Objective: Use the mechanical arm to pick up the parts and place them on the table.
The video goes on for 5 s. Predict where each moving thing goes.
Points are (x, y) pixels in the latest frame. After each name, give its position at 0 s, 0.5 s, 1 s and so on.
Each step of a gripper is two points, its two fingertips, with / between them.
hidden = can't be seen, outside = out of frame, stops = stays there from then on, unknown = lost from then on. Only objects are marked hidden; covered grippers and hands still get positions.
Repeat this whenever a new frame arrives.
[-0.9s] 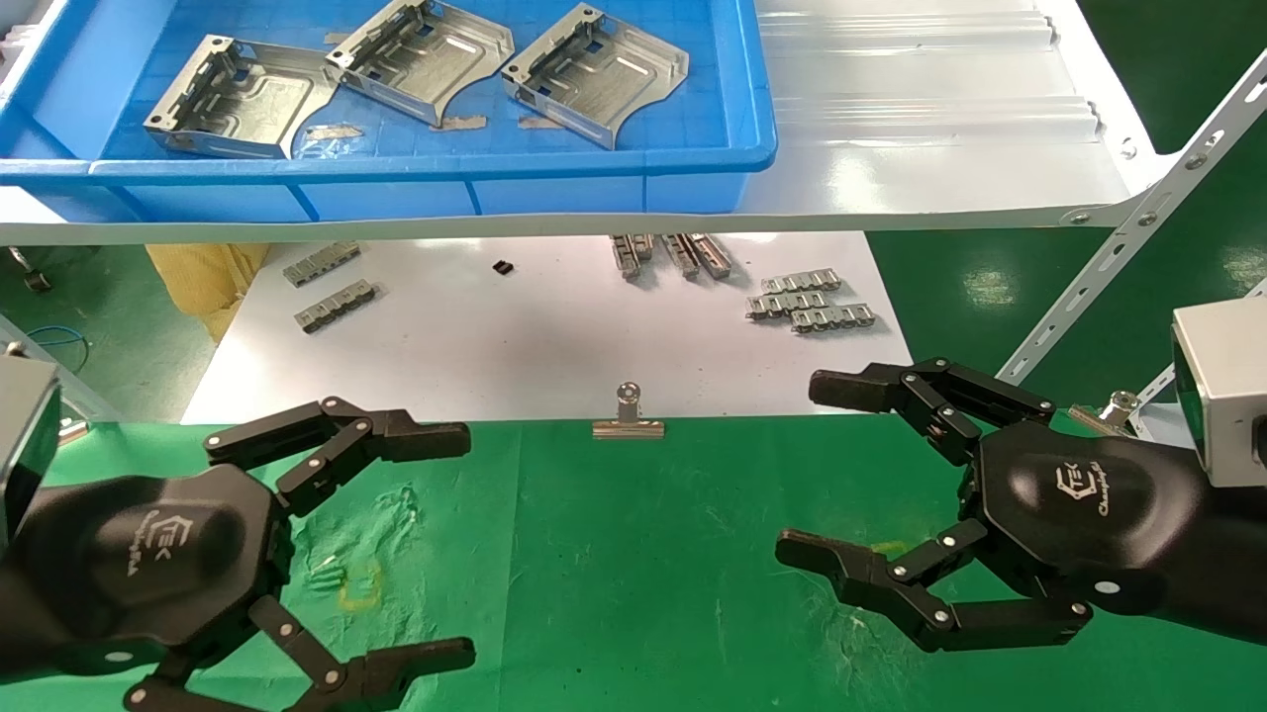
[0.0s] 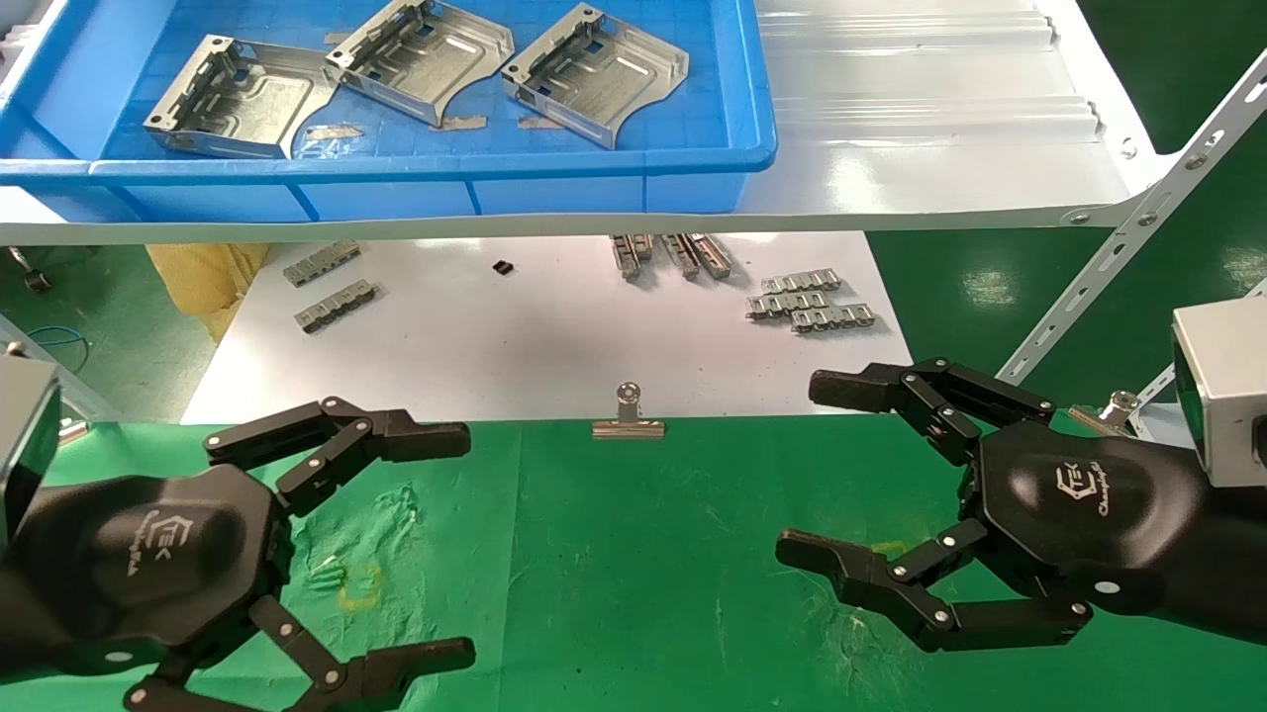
silver metal bracket: (596, 75) (596, 75) (596, 75) (596, 75) (596, 75) (597, 75) (600, 76) (597, 55) (562, 15) (507, 74) (453, 243)
left gripper: (469, 439)/(473, 651) (495, 303)/(529, 475) (544, 26)/(624, 103) (561, 0)/(637, 61) (515, 5)/(592, 61) (538, 25)/(604, 75) (554, 34)/(588, 63) (558, 20)/(572, 32) outside (481, 38)/(489, 55) (459, 161)/(465, 180)
right gripper: (810, 388)/(776, 546) (798, 394)/(768, 530) (774, 415)/(756, 492) (764, 437)/(759, 464) stops

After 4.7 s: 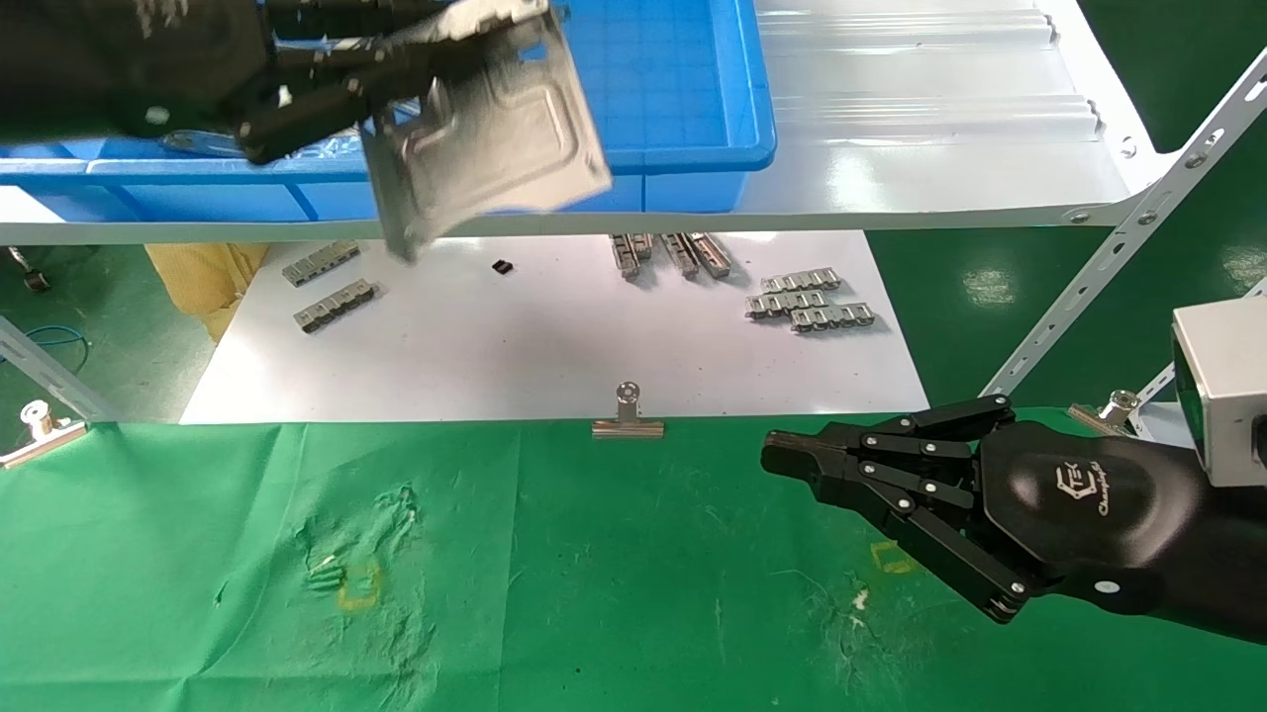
silver metal bracket: (483, 123) (434, 323) (384, 523) (364, 601) stops
left gripper: (481, 38)/(489, 55) (445, 243)/(449, 264) (408, 448)/(408, 472) (392, 525)/(389, 555) (388, 517)/(385, 553) (384, 508)/(380, 552) (412, 485)/(413, 568) (440, 461)/(446, 585) (467, 437)/(479, 601) (474, 437)/(483, 625) (469, 443)/(473, 659)
right gripper: (764, 443)/(762, 459) (764, 443)/(762, 459) (764, 443)/(762, 459) (764, 443)/(762, 459) (764, 443)/(762, 459) (764, 443)/(762, 459) (770, 430)/(761, 475) (776, 418)/(760, 492) (782, 405)/(758, 508) (803, 391)/(771, 538) (810, 388)/(776, 546)

